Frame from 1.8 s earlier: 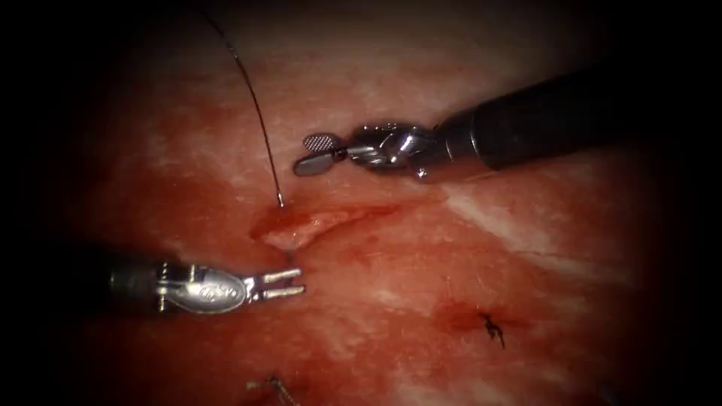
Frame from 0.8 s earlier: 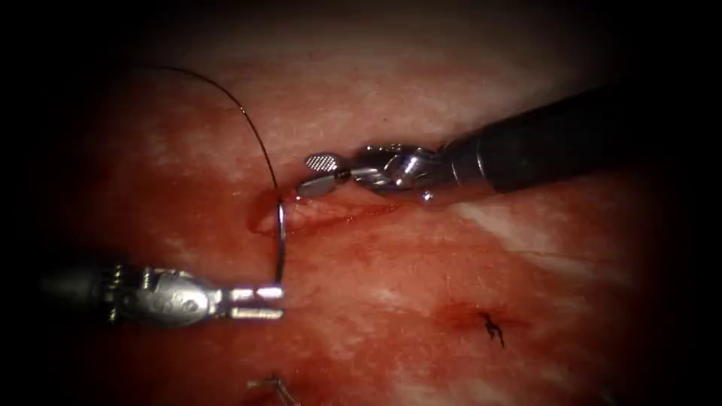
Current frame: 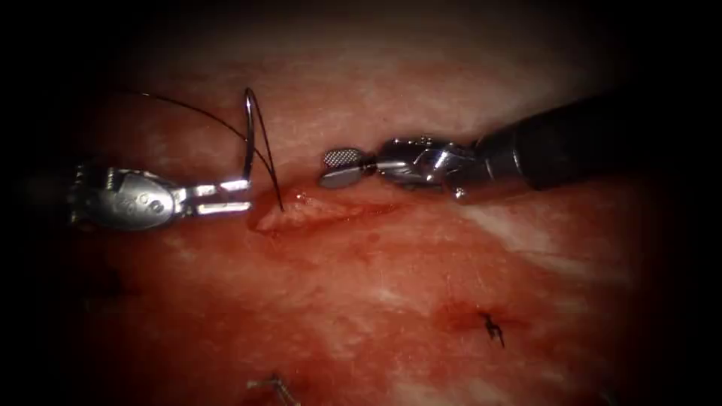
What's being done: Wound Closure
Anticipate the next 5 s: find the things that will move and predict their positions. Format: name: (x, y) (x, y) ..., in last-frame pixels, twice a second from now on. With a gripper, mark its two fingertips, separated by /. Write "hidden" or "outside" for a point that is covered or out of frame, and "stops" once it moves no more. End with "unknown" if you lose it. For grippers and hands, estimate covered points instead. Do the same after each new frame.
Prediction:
curved metal suture needle: (249, 147) (283, 182) (295, 200) (299, 208) (300, 211) (301, 215) (303, 215) (310, 211) (319, 210) (317, 201) (315, 197)
black suture thread: (235, 130) (248, 140) (250, 144) (250, 146) (251, 148) (252, 150) (251, 152) stops
left gripper: (248, 184)/(249, 206) (288, 225)/(291, 245) (304, 239)/(307, 257) (309, 244)/(312, 262) (308, 235)/(309, 276) (304, 223)/(306, 292) (291, 235)/(291, 300) (268, 266)/(264, 288) (272, 237)/(271, 245) (291, 219)/(290, 227) (296, 227)/(293, 233)
right gripper: (324, 158)/(319, 183) (320, 161)/(315, 179) (308, 173)/(303, 188) (284, 182)/(280, 189) (280, 186)/(277, 191) (283, 189)/(280, 193) (286, 182)/(284, 187) (292, 162)/(291, 171) (301, 151)/(300, 164) (298, 140)/(297, 153) (294, 140)/(293, 152)

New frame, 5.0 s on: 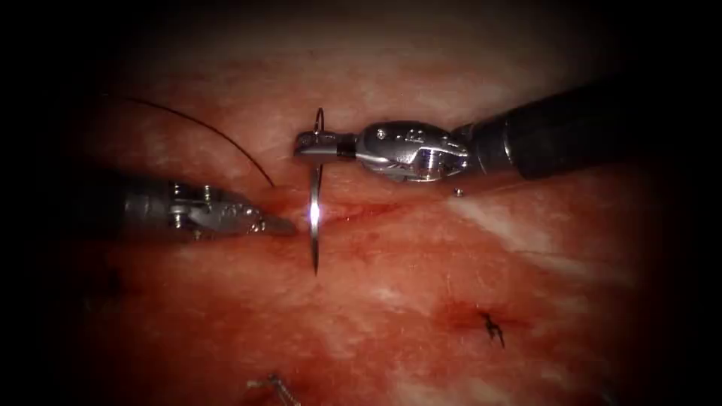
curved metal suture needle: (315, 197) (303, 189) (291, 185) (287, 188) (288, 192) (288, 197) (289, 201) (288, 203) (286, 204) stops
left gripper: (296, 227)/(293, 233) (291, 234)/(288, 240) (281, 242)/(278, 247) (276, 247)/(273, 251) (277, 256)/(274, 261) (279, 270)/(276, 276) (280, 284)/(278, 291) (282, 291)/(280, 298) (284, 294)/(281, 301) stops
right gripper: (294, 140)/(293, 152) (283, 131)/(281, 144) (272, 126)/(270, 140) (268, 126)/(266, 141) (268, 129)/(266, 144) (268, 135)/(266, 150) (268, 140)/(265, 156) (266, 142)/(264, 158) stops

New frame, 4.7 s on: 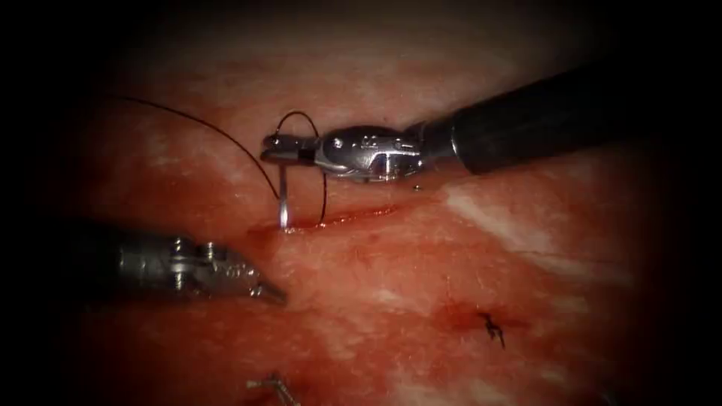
curved metal suture needle: (283, 205) (281, 206) (279, 206) (276, 206) (275, 210) (275, 213) (276, 217) (278, 221) (280, 225) stops
left gripper: (287, 298)/(283, 304) (282, 298)/(279, 304) (278, 298)/(274, 304) (273, 298)/(270, 304) (272, 298)/(269, 305) (272, 299)/(269, 306) (272, 302)/(269, 308) stops
right gripper: (263, 142)/(261, 157) (261, 145)/(259, 159) (259, 149)/(257, 162) (257, 152)/(255, 165) (255, 159)/(252, 168) (253, 165)/(251, 173) (255, 172)/(253, 179) (258, 178)/(255, 185) (259, 184)/(257, 190) stops

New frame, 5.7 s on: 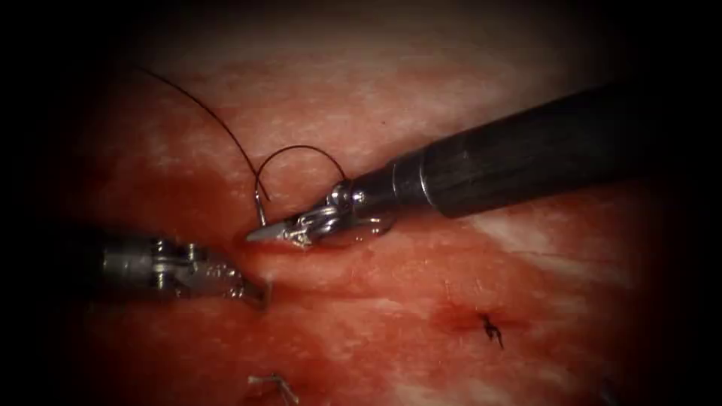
curved metal suture needle: (266, 254) (267, 265) (274, 250) (278, 240) (278, 239) (272, 246) (256, 263) (243, 277) (232, 281) (216, 290) (213, 283)
black suture thread: (259, 158) (259, 159) (263, 155) (265, 153) (265, 153) (265, 157) (263, 167) (262, 175) (255, 166) (249, 161) (247, 156)
left gripper: (267, 299)/(264, 306) (265, 299)/(262, 306) (259, 276)/(253, 308) (261, 260)/(257, 308) (275, 261)/(277, 305) (280, 270)/(280, 300) (260, 270)/(257, 290) (244, 270)/(239, 283) (231, 271)/(226, 285) (211, 279)/(204, 295) (197, 284)/(192, 305)
right gripper: (247, 235)/(245, 239) (244, 213)/(243, 219) (270, 209)/(269, 232) (291, 205)/(290, 242) (299, 205)/(299, 245) (300, 212)/(300, 254) (296, 230)/(300, 275) (286, 245)/(292, 294) (269, 246)/(272, 295) (271, 240)/(271, 287) (274, 237)/(274, 282)

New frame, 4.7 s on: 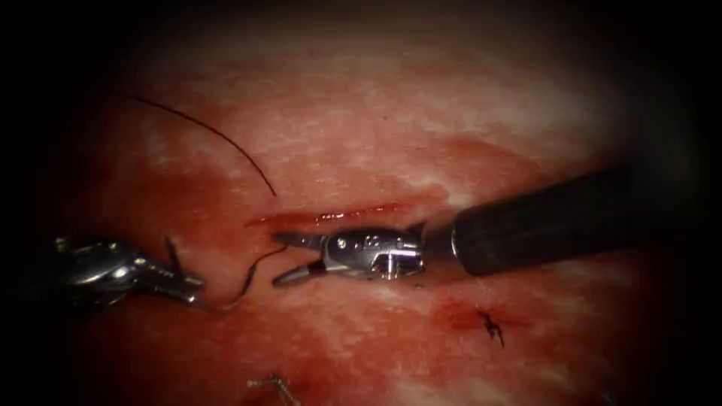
curved metal suture needle: (211, 293) (214, 276) (204, 256) (188, 256) (156, 254) (114, 241) (108, 233) (104, 213) (82, 192) (68, 184) (68, 175)
black suture thread: (248, 161) (246, 152) (247, 148) (248, 153) (242, 156) (231, 153) (234, 148) (232, 183) (229, 175) (229, 167) (246, 126)
left gripper: (204, 284)/(196, 301) (193, 283)/(188, 307) (186, 290)/(183, 314) (172, 300)/(170, 324) (139, 295)/(139, 318) (97, 279)/(97, 302) (91, 270)/(93, 293) (87, 247)/(88, 267) (65, 236)/(68, 256) (51, 229)/(52, 249) (51, 217)/(53, 237)
right gripper: (273, 237)/(273, 283) (274, 237)/(275, 281) (273, 241)/(273, 260) (263, 277)/(262, 285) (266, 280)/(265, 303) (282, 248)/(282, 295) (287, 267)/(287, 284) (292, 342)/(292, 353) (302, 297)/(301, 356) (290, 249)/(287, 300) (300, 288)/(300, 298)

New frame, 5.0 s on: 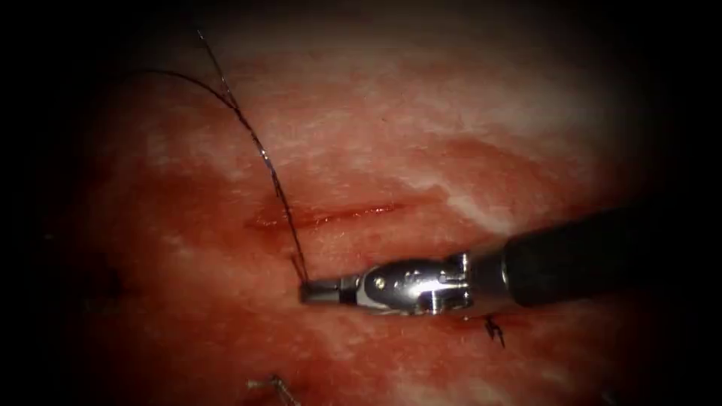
curved metal suture needle: (68, 175) (71, 175) (74, 175) (79, 176) (87, 178) (96, 183) (97, 183) (97, 183) (98, 185) (99, 186) (103, 189)
black suture thread: (246, 126) (265, 117) (284, 107) (299, 107) (303, 127) (305, 157) (344, 126) (346, 121) (355, 164) (389, 130) (372, 118)
left gripper: (51, 217)/(53, 237) (53, 217)/(56, 237) (56, 217)/(58, 237) (61, 217)/(62, 238) (69, 219)/(70, 239) (79, 221)/(81, 240) (81, 222)/(82, 241) (81, 223)/(82, 242) (80, 224)/(82, 244) (81, 226)/(83, 245) (86, 227)/(88, 246)
right gripper: (300, 288)/(300, 298) (296, 270)/(294, 297) (292, 253)/(289, 296) (292, 261)/(289, 300) (295, 319)/(295, 328) (296, 372)/(296, 388) (308, 263)/(307, 310) (283, 283)/(283, 293) (293, 390)/(293, 400) (309, 286)/(310, 344) (282, 266)/(282, 276)

